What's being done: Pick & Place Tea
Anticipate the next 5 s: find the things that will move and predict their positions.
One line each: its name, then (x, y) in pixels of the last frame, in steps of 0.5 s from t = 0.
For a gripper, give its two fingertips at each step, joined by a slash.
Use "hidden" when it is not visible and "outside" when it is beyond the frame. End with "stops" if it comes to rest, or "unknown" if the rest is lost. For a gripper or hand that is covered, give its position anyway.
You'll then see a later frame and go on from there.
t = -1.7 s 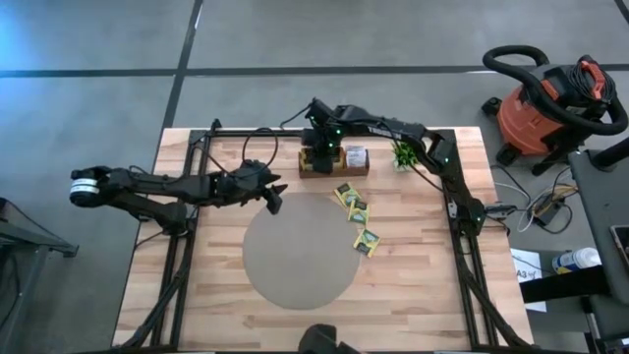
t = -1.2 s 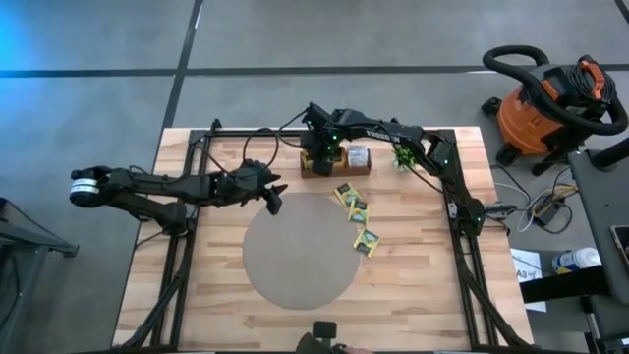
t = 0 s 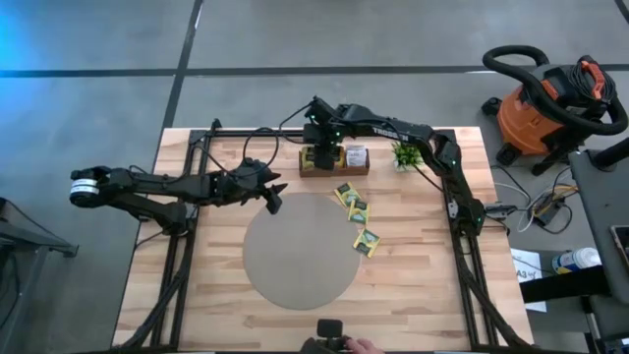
yellow-green tea bag: (367, 243) (367, 243) (367, 243) (367, 243) (365, 243) (352, 242) (335, 243) (323, 246) (313, 250) stops
round grey placemat: (301, 251) (301, 251) (301, 251) (301, 251) (297, 256) (290, 258) (281, 258) (273, 259) (267, 261) stops
robot's left gripper: (280, 175)/(286, 183) (282, 175)/(288, 183) (304, 195)/(307, 204) (322, 223)/(323, 231) (306, 243)/(308, 252) (294, 245)/(296, 254) (301, 234)/(304, 243) (298, 233)/(301, 242) (295, 237)/(298, 245) (289, 249)/(294, 256) (297, 247)/(302, 253)
robot's right gripper: (315, 152)/(315, 147) (329, 168)/(330, 160) (357, 214)/(358, 208) (373, 248)/(375, 243) (368, 248)/(371, 243) (354, 250)/(356, 246) (352, 247)/(354, 244) (341, 251)/(342, 247) (315, 257)/(316, 254) stops

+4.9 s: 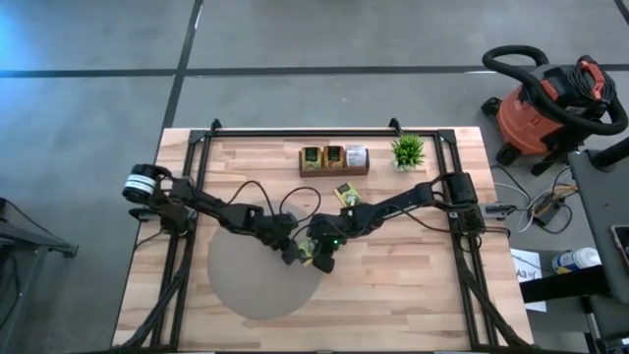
yellow-green tea bag: (309, 252) hidden hidden hidden hidden hidden hidden hidden (299, 158) (302, 149) (308, 133)
robot's left gripper: (295, 247)/(301, 253) (300, 252)/(301, 254) (298, 241)/(298, 241) (293, 215)/(293, 215) (295, 213)/(295, 213) (303, 212)/(303, 212) (303, 208)/(303, 210) (274, 183)/(277, 186) (264, 169)/(266, 170) (276, 150)/(276, 150) (297, 140)/(296, 141)
robot's right gripper: (313, 254)/(314, 251) (311, 253)/(311, 250) (310, 241)/(311, 239) (308, 225)/(308, 220) (311, 220)/(311, 209) (311, 218)/(310, 210) (313, 213)/(313, 213) (307, 202)/(307, 202) (305, 156)/(305, 156) (305, 150)/(306, 149) (315, 133)/(315, 133)

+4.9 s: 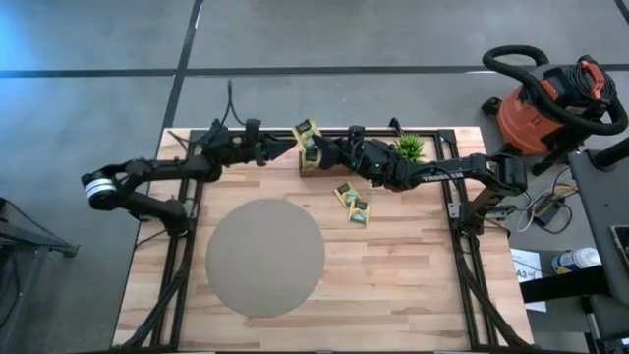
yellow-green tea bag: (308, 134) (310, 132) (311, 130) (313, 131) (313, 138) (311, 148) (311, 155) stops
robot's left gripper: (295, 141)/(295, 142) (301, 133)/(300, 134) (307, 129)/(306, 130) (307, 132)/(307, 132) (307, 134)/(307, 134) (304, 146)/(304, 146) (305, 153)/(305, 153) (306, 154)/(306, 154) (310, 155)/(310, 155) (309, 154)/(309, 154) (301, 151)/(303, 154)
robot's right gripper: (313, 136)/(313, 136) (317, 129)/(317, 129) (317, 130)/(317, 130) (317, 135)/(317, 135) (314, 148)/(319, 145) (332, 153)/(336, 144) (319, 146)/(321, 138) (314, 150)/(316, 143) (315, 152)/(316, 145) (317, 151)/(317, 151) (314, 152)/(314, 152)

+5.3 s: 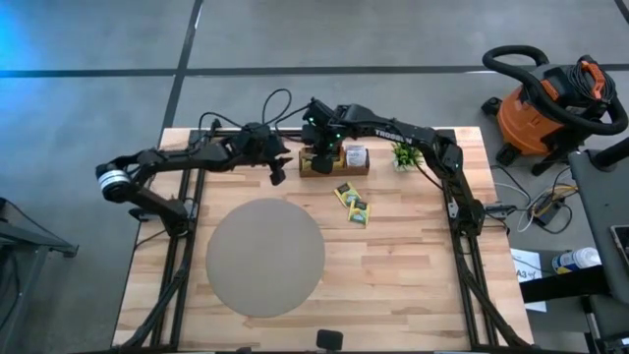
robot's left gripper: (289, 151)/(292, 157) (279, 144)/(282, 150) (278, 143)/(281, 148) (278, 143)/(281, 148) (278, 142)/(281, 148) (278, 143)/(281, 148) (295, 174)/(296, 179) (330, 201)/(331, 206) (352, 211)/(354, 216) stops
robot's right gripper: (313, 153)/(313, 153) (316, 160)/(316, 160) (313, 158)/(313, 158) (314, 156)/(314, 154) (311, 158)/(312, 152) (339, 181)/(342, 175) (361, 214)/(366, 210) (370, 212)/(374, 208) (369, 207)/(372, 204) stops

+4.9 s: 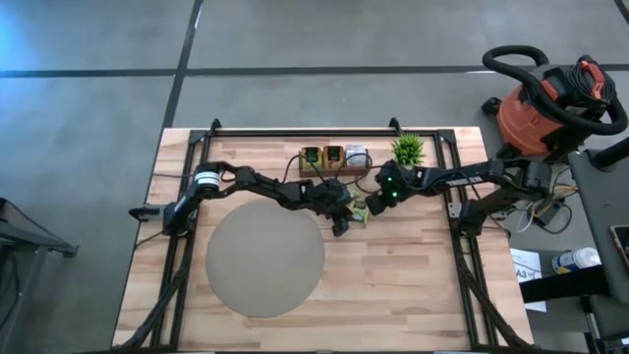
yellow-green tea bag: (359, 210) (358, 210) (358, 210) (354, 206) (337, 186) (320, 165) (312, 157) stops
robot's left gripper: (350, 213)/(352, 219) (349, 214)/(350, 220) (349, 214)/(350, 220) (349, 212)/(351, 218) (336, 199)/(338, 205) (294, 163)/(300, 168) (265, 153)/(271, 156) (262, 153)/(268, 157) stops
robot's right gripper: (368, 207)/(372, 206) (367, 205)/(371, 203) (358, 205)/(362, 203) (359, 209)/(360, 208) (349, 196)/(349, 196) (319, 162)/(319, 162) (309, 157)/(309, 157) (310, 156)/(310, 156) (311, 164)/(311, 164) (317, 165)/(317, 164) (318, 165)/(318, 161)

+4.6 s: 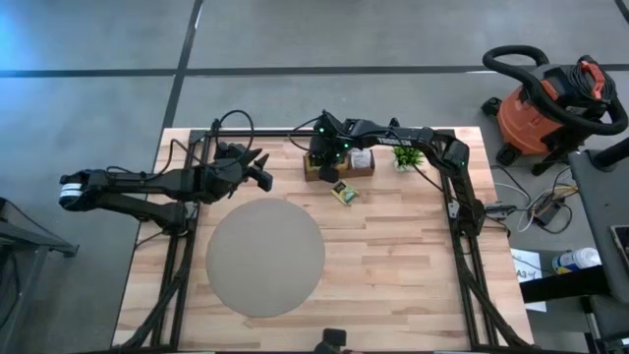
yellow-green tea bag: (344, 193) hidden hidden hidden (322, 213) (317, 225) (316, 230) (314, 231) (313, 230) (313, 220) (314, 197)
robot's left gripper: (261, 149)/(267, 153) (261, 149)/(267, 153) (262, 154)/(268, 157) (265, 163)/(270, 166) (266, 181)/(271, 184) (282, 199)/(287, 200) (301, 215)/(305, 216) (304, 224)/(308, 226) (306, 226)/(309, 228) (305, 221)/(305, 221) (305, 193)/(305, 193)
robot's right gripper: (316, 166)/(316, 164) (322, 167)/(323, 163) (347, 200)/(348, 198) (344, 201)/(345, 199) (322, 221)/(322, 219) (316, 231)/(316, 229) (322, 230)/(323, 228) (322, 235)/(323, 233) (316, 233)/(317, 231) (316, 222)/(316, 220) (313, 192)/(313, 185)

